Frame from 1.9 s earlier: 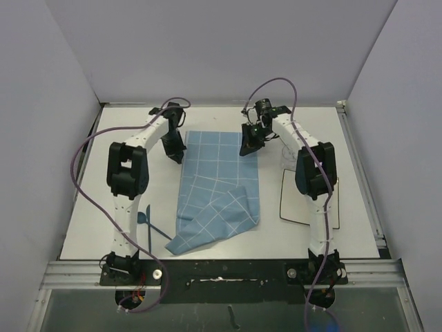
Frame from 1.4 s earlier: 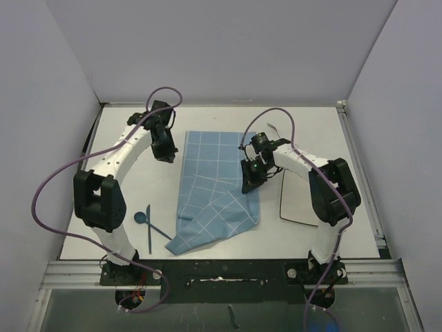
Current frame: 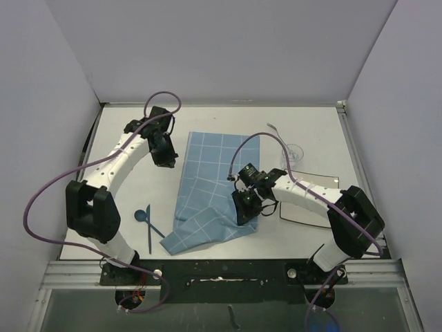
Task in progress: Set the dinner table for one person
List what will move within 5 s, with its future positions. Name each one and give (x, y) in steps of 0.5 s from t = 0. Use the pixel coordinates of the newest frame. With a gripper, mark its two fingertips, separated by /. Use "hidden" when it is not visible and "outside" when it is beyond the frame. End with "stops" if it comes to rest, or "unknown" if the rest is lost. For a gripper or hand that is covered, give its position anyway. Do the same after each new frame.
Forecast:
blue checked cloth placemat: (215, 190) (215, 190) (215, 190) (214, 190) (223, 206) (223, 216) stops
robot's left gripper: (172, 166)/(173, 166) (170, 168)/(171, 167) (170, 169)/(171, 168) (171, 169)/(172, 168) (187, 167)/(188, 167) (203, 183)/(204, 182) (200, 201)/(201, 201) (198, 197)/(199, 197) (193, 190)/(195, 190) (192, 189)/(193, 189) (190, 188)/(191, 188)
robot's right gripper: (238, 223)/(241, 222) (233, 219)/(250, 212) (239, 221)/(245, 219) (240, 217)/(242, 217) (253, 247)/(260, 241) (252, 246)/(260, 241) (233, 231)/(241, 226) (228, 211)/(236, 208) (227, 207)/(235, 205) (227, 210)/(232, 209) (227, 213)/(228, 213)

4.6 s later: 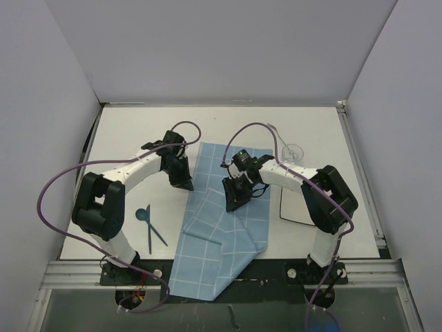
blue checked cloth placemat: (223, 216) (223, 216) (223, 216) (223, 216) (223, 216) (223, 216) (223, 216) (224, 219) (225, 223) (226, 226) (226, 227)
robot's left gripper: (192, 189)/(193, 189) (190, 188)/(191, 188) (189, 186)/(191, 186) (189, 186)/(191, 186) (189, 186)/(190, 186) (189, 186)/(190, 186) (189, 186)/(190, 186) (190, 183)/(191, 183) (190, 182)/(191, 181) (191, 185)/(192, 185) (182, 202)/(183, 202)
robot's right gripper: (227, 211)/(232, 210) (226, 214)/(228, 213) (222, 216)/(233, 212) (225, 215)/(233, 213) (230, 213)/(240, 211) (236, 216)/(246, 213) (240, 215)/(241, 215) (237, 215)/(238, 215) (234, 245)/(236, 244) (244, 266)/(259, 256) (223, 265)/(231, 259)

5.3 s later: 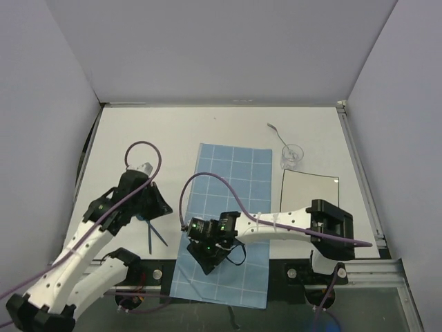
blue checked cloth placemat: (226, 227) (226, 227) (226, 227) (225, 227) (223, 229) (220, 233) (218, 236) stops
robot's left gripper: (171, 210)/(172, 210) (156, 232)/(157, 231) (144, 227)/(145, 227) (142, 226)/(143, 225) (145, 225)/(146, 224) (148, 224)/(149, 224) (152, 218)/(153, 218) (155, 221)/(156, 220) (154, 224)/(166, 219) (175, 203)/(176, 203) (203, 173)/(205, 172)
robot's right gripper: (206, 273)/(215, 264) (184, 280)/(195, 268) (181, 287)/(191, 276) (186, 280)/(188, 278) (180, 280)/(182, 278) (179, 284)/(181, 282) (174, 286)/(179, 281) (171, 295)/(185, 278) (217, 280)/(237, 263) (236, 224)/(239, 224) (238, 192)/(240, 192)

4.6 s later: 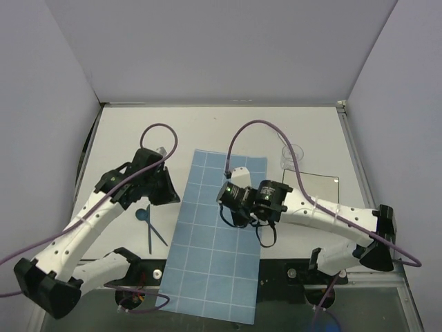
blue checked cloth placemat: (218, 237) (218, 237) (218, 237) (218, 237) (220, 227) (221, 218) (221, 214) (220, 210) (220, 208) (222, 206) (233, 193)
robot's left gripper: (178, 200)/(179, 200) (204, 173)/(205, 173) (210, 183)/(211, 183) (214, 179)/(215, 179) (214, 162)/(215, 161) (212, 148)/(212, 147) (210, 142)/(211, 141) (199, 147)/(200, 147) (193, 181)/(194, 181) (197, 178)/(198, 178) (203, 171)/(205, 170)
robot's right gripper: (236, 219)/(239, 218) (238, 192)/(240, 191) (240, 192)/(242, 192) (234, 182)/(235, 182) (233, 170)/(235, 170) (233, 152)/(234, 152) (237, 144)/(238, 145) (244, 152)/(246, 152) (242, 185)/(243, 185) (240, 176)/(242, 176) (240, 161)/(241, 161)

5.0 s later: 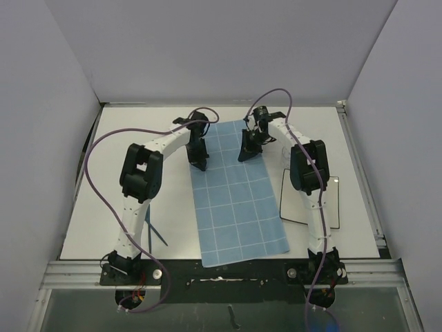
blue checked cloth placemat: (233, 193) (233, 191) (233, 191) (233, 191) (233, 191) (234, 191) (233, 192) (226, 192) (224, 192) (224, 187) (224, 184)
robot's left gripper: (204, 170)/(205, 170) (203, 160)/(204, 160) (192, 156)/(193, 155) (198, 176)/(200, 176) (208, 213)/(209, 213) (219, 222)/(220, 222) (217, 223)/(218, 222) (202, 220)/(203, 219) (201, 218)/(202, 218) (199, 209)/(200, 208) (200, 206)/(201, 206)
robot's right gripper: (240, 160)/(241, 161) (239, 158)/(240, 158) (240, 159)/(242, 159) (244, 165)/(245, 165) (246, 193)/(248, 193) (249, 184)/(251, 184) (253, 165)/(255, 165) (247, 165)/(249, 165) (246, 164)/(248, 164) stops

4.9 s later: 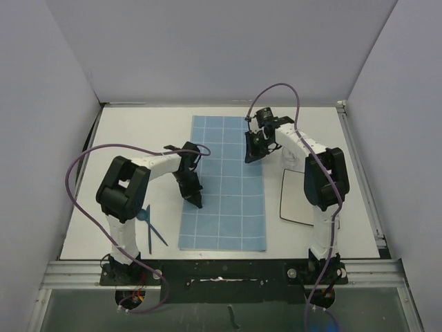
robot's left gripper: (200, 206)/(201, 206) (200, 207)/(201, 206) (201, 207)/(202, 206) (203, 205)/(205, 204) (202, 203)/(203, 202) (190, 162)/(202, 160) (210, 184)/(222, 182) (249, 189)/(261, 190) (262, 185)/(273, 186) (269, 190)/(280, 192) (276, 192)/(287, 195)
robot's right gripper: (246, 162)/(248, 161) (250, 161)/(251, 161) (248, 156)/(250, 156) (248, 153)/(250, 153) (249, 153)/(250, 153) (252, 141)/(264, 141) (268, 159)/(283, 159) (299, 160)/(316, 164) (312, 171)/(328, 180) (328, 179)/(330, 180) (327, 180)/(328, 181)

